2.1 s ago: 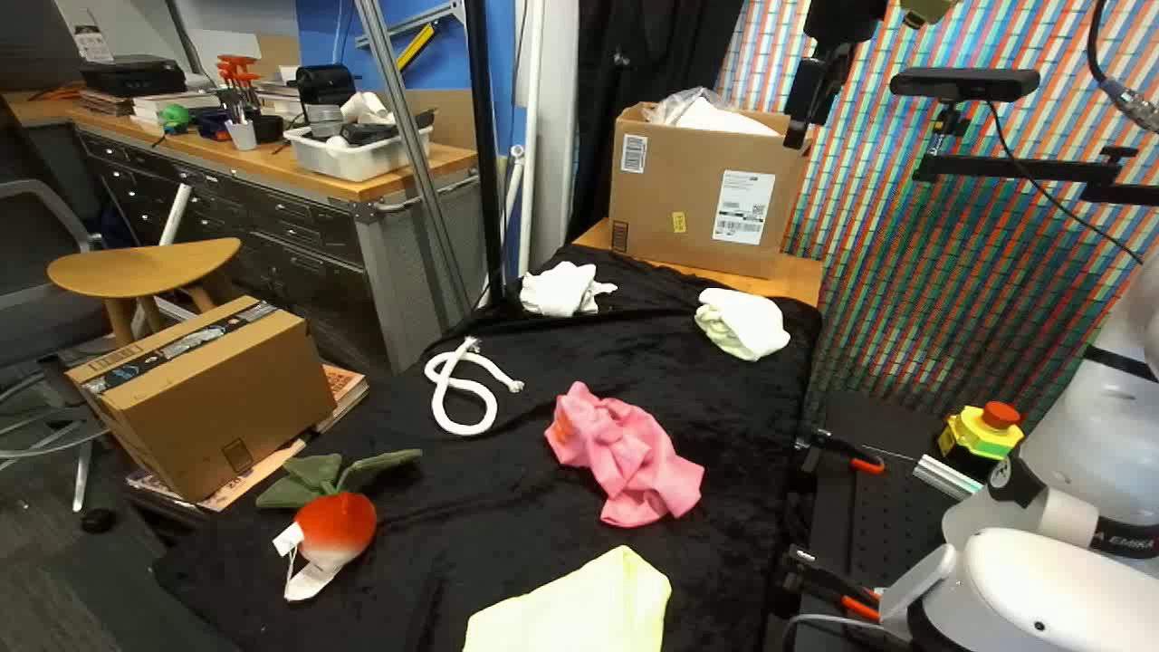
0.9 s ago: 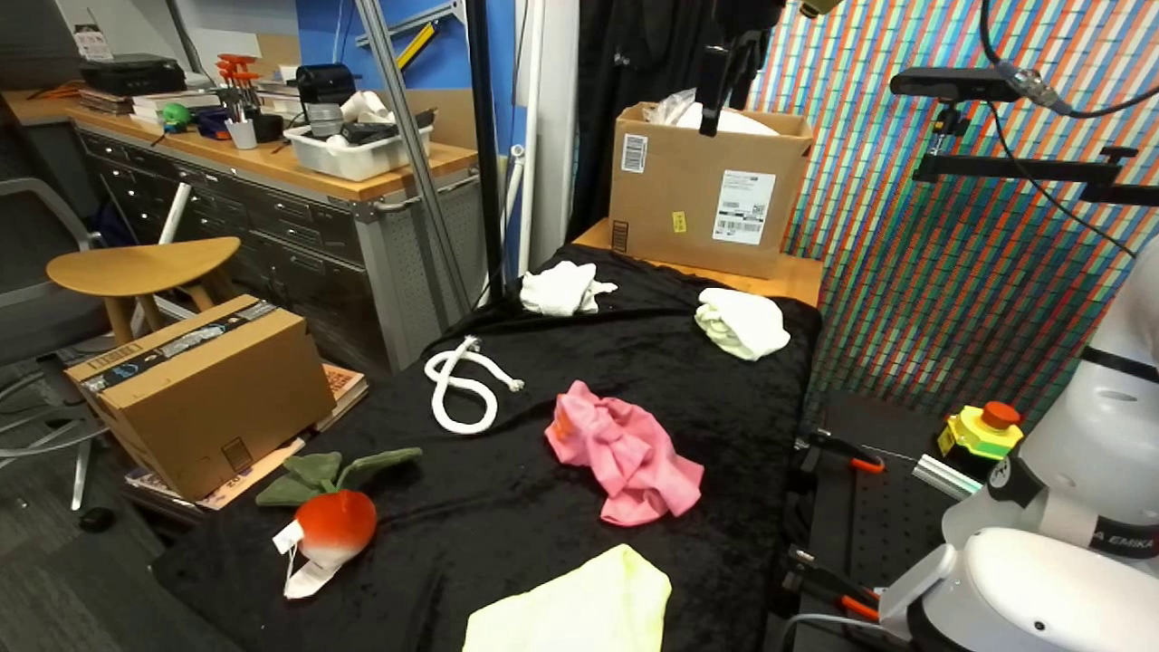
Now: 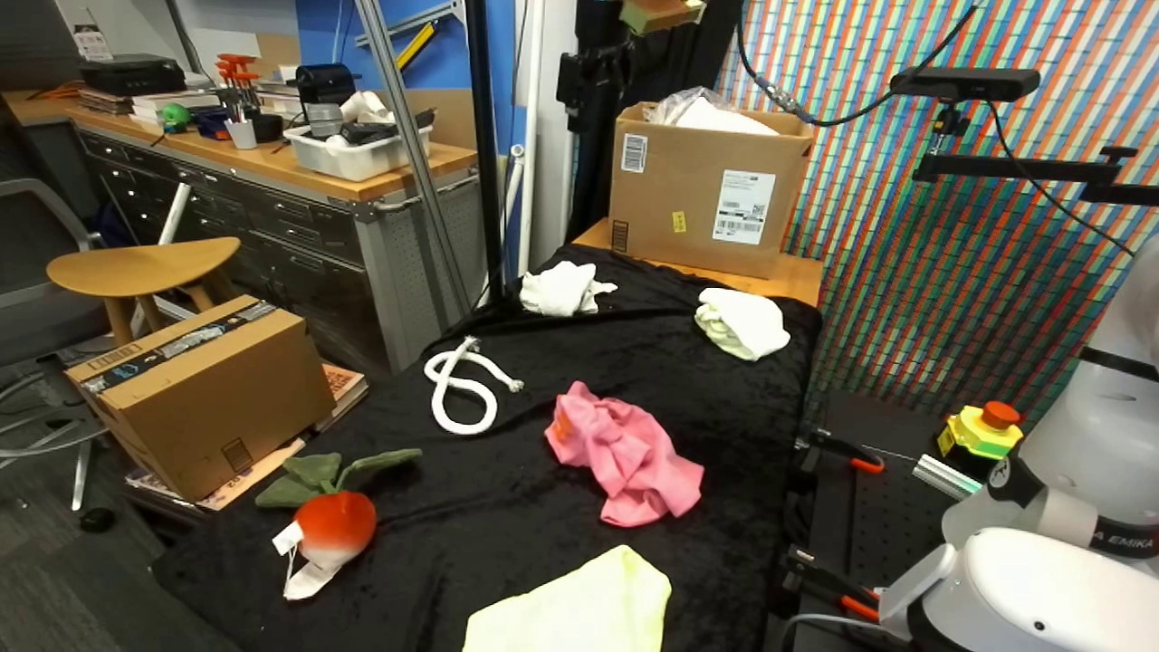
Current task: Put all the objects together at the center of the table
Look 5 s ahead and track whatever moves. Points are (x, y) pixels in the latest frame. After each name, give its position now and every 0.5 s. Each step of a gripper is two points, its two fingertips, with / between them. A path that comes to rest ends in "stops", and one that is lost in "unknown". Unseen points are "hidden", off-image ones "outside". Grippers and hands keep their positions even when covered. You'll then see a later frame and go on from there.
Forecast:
gripper: (609, 117)/(576, 132) (580, 154)/(547, 170) (583, 191)/(550, 207) (581, 211)/(547, 225) (582, 214)/(548, 228) (583, 238)/(551, 252) (591, 263)/(559, 278) (592, 270)/(560, 286) (591, 272)/(560, 287) (583, 281)/(570, 287) (586, 285)/(584, 286)

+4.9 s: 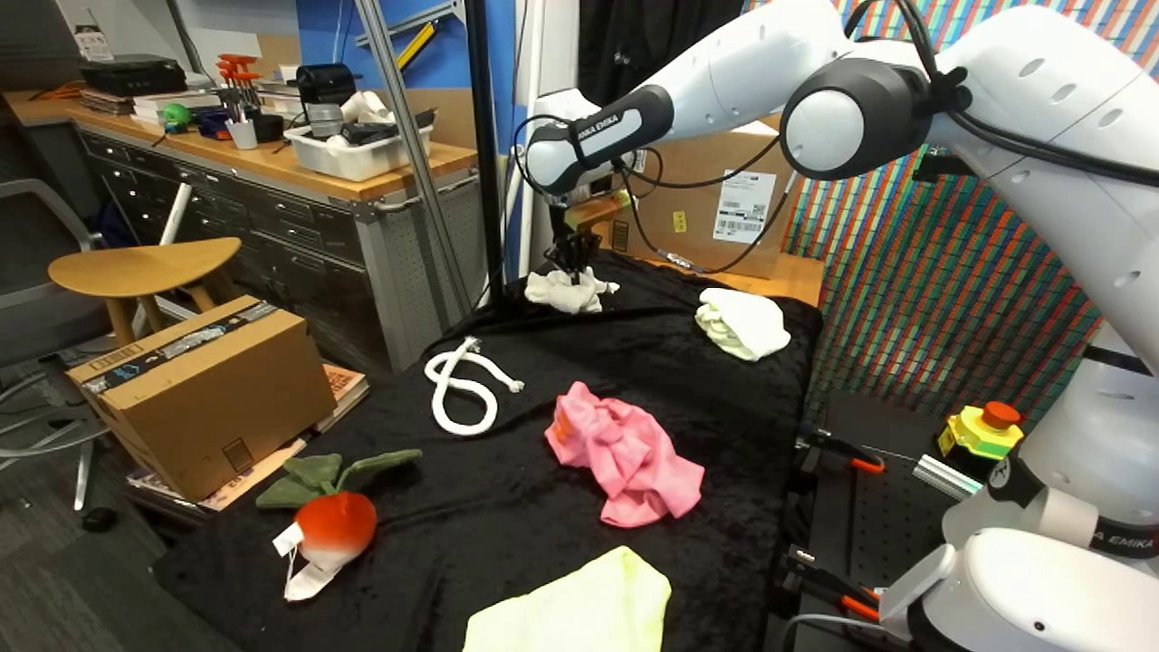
white towel: (569, 290) (579, 267) (589, 245) (604, 226) (630, 214) (641, 209) (654, 235) (652, 280) (658, 313) (658, 354) (642, 389)
gripper: (581, 284)/(579, 285) (587, 266)/(585, 267) (592, 203)/(590, 204) (618, 162)/(617, 163) (646, 131)/(644, 132) (648, 117)/(646, 118) (651, 144)/(649, 145) (655, 179)/(654, 180) (660, 225)/(659, 226) (654, 288)/(654, 291) (624, 331)/(623, 333)

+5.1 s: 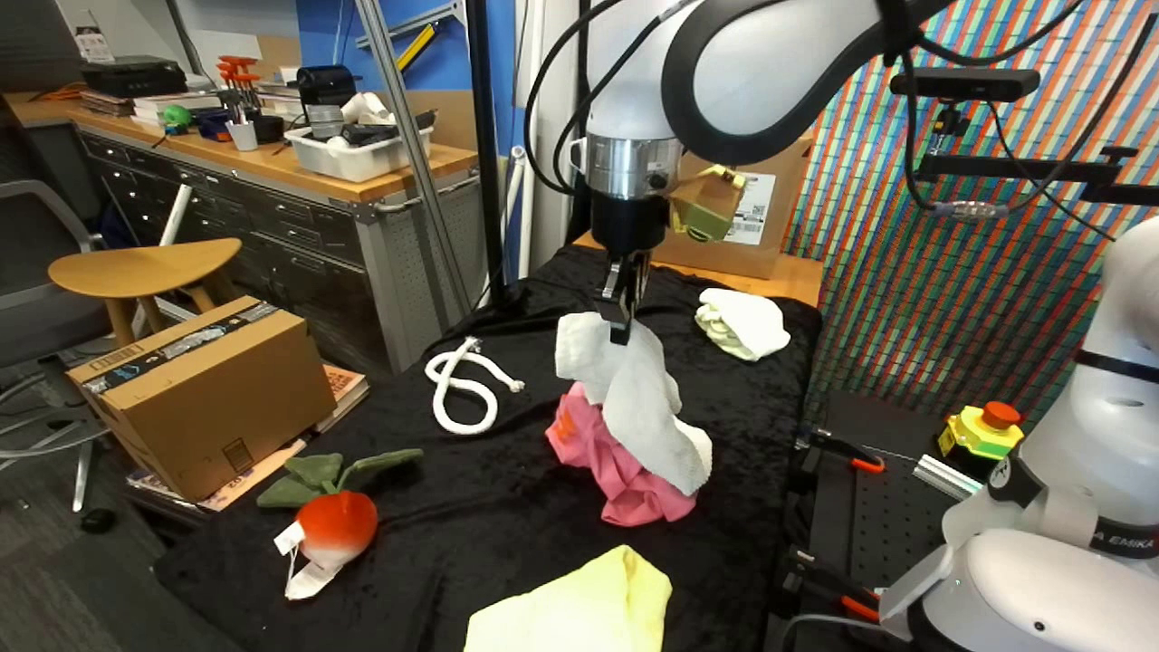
gripper: (622, 337)/(620, 339) (625, 344)/(616, 357) (623, 309)/(599, 343) (595, 257)/(565, 293) (559, 235)/(526, 269) (528, 252)/(494, 287) (487, 278)/(446, 316) (477, 298)/(435, 336) (474, 318)/(432, 357) (473, 331)/(431, 369) (477, 346)/(435, 384)

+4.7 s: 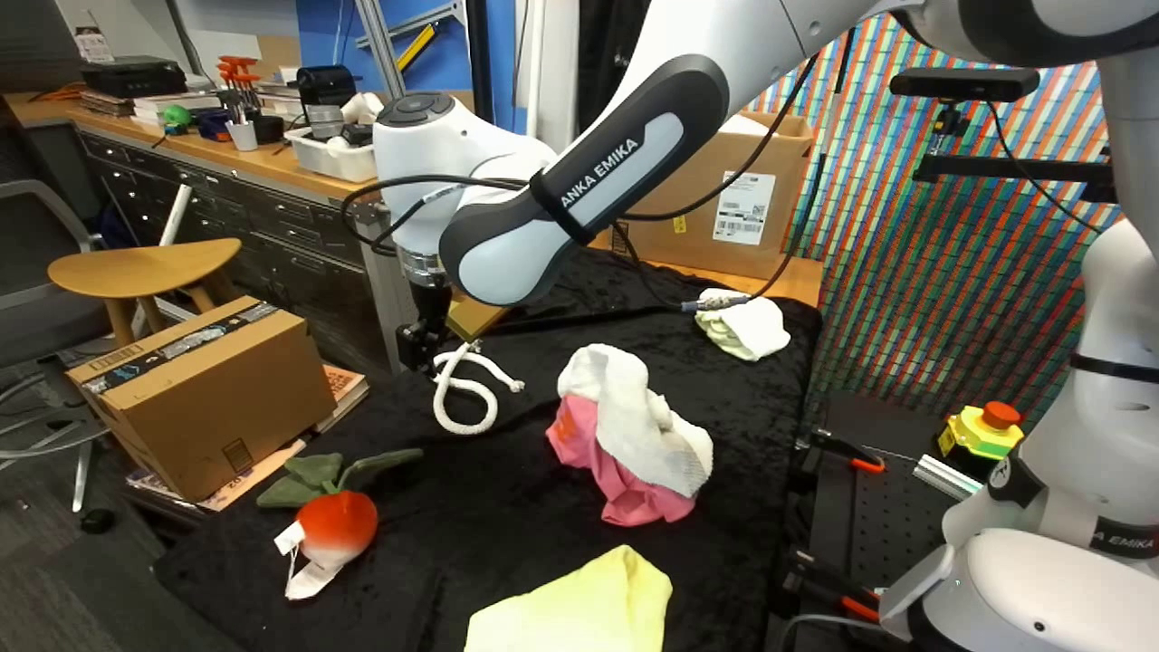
gripper: (474, 334)/(432, 372) (478, 352)/(435, 390) (473, 361)/(429, 398) (469, 367)/(426, 405) (472, 373)/(429, 411) (477, 374)/(434, 411) (479, 376)/(436, 413) (474, 384)/(443, 411) (465, 393)/(455, 402) (468, 396)/(464, 399) (478, 391)/(475, 394)

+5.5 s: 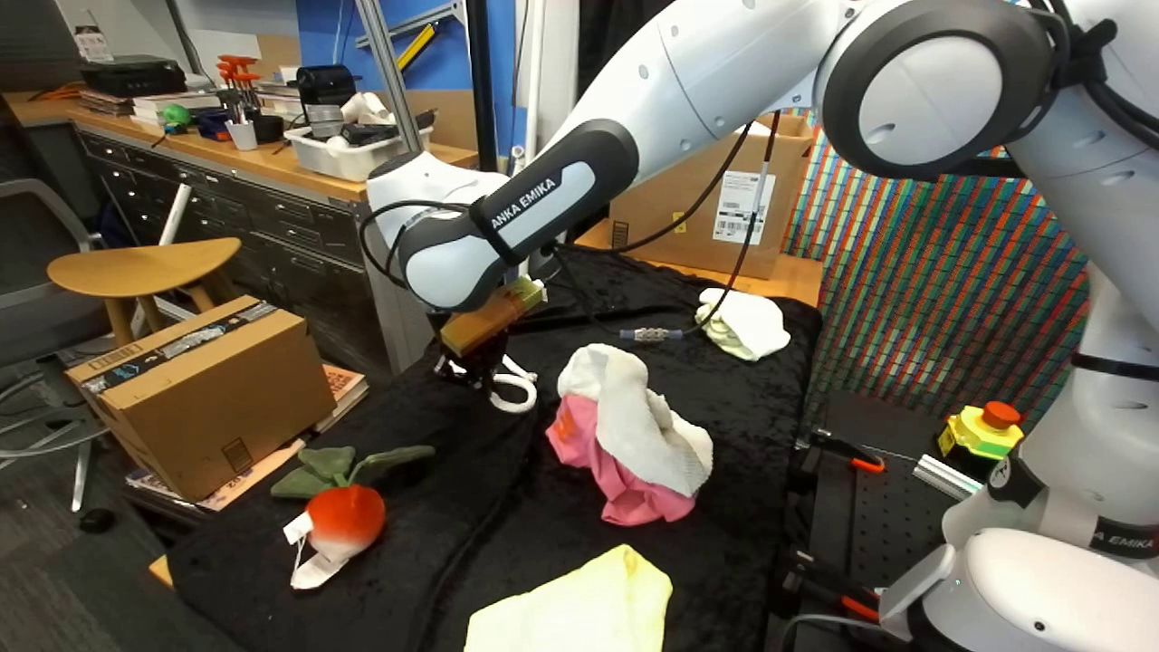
white rope: (498, 379) (497, 367) (505, 344) (530, 306) (561, 259) (612, 205) (659, 162) (679, 167) (699, 223) (692, 299) (664, 340)
gripper: (492, 389)/(489, 392) (492, 377)/(489, 381) (508, 325)/(504, 328) (547, 259)/(543, 262) (581, 188)/(578, 191) (617, 121)/(614, 123) (662, 56)/(661, 58) (686, 67)/(686, 69) (716, 126)/(719, 128) (705, 221)/(709, 225) (642, 310)/(644, 315)

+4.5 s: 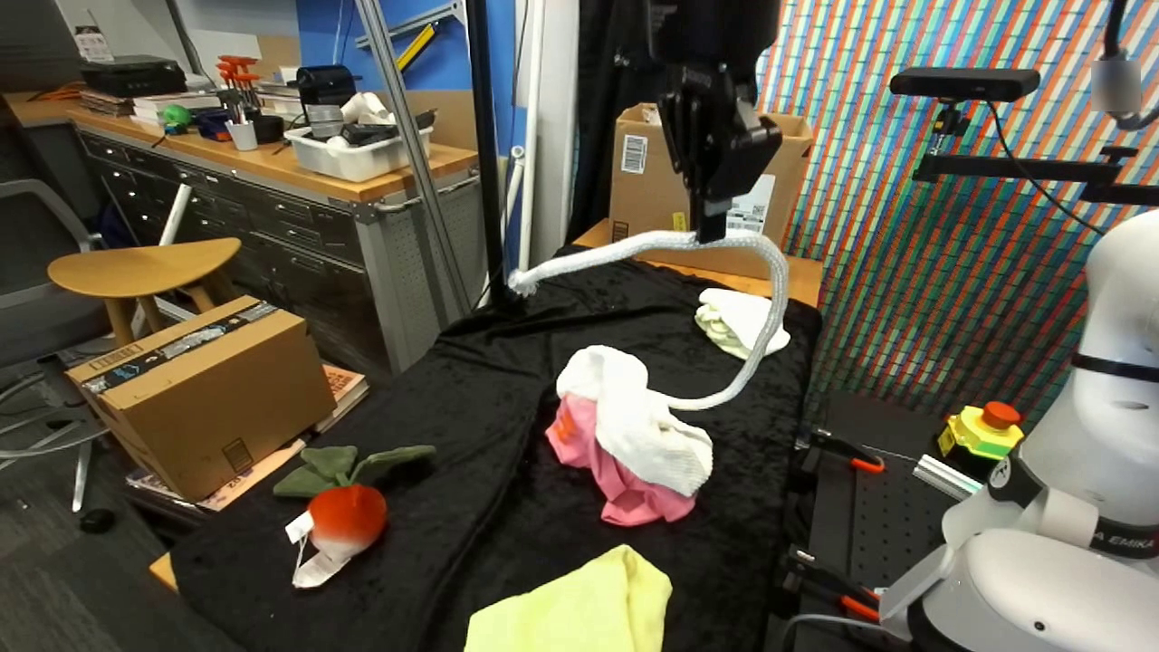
white rope: (692, 304) (662, 343) (632, 382) (616, 409) (626, 414) (635, 419) (639, 425) stops
gripper: (704, 228)/(708, 232) (635, 313)/(637, 319) (555, 335)/(552, 340) (546, 329)/(542, 333) (564, 327)/(560, 330) (600, 334)/(595, 336) (614, 348)/(606, 353) (632, 305)/(593, 328) (610, 255)/(556, 292) (554, 246)/(506, 296) (494, 281)/(459, 346)

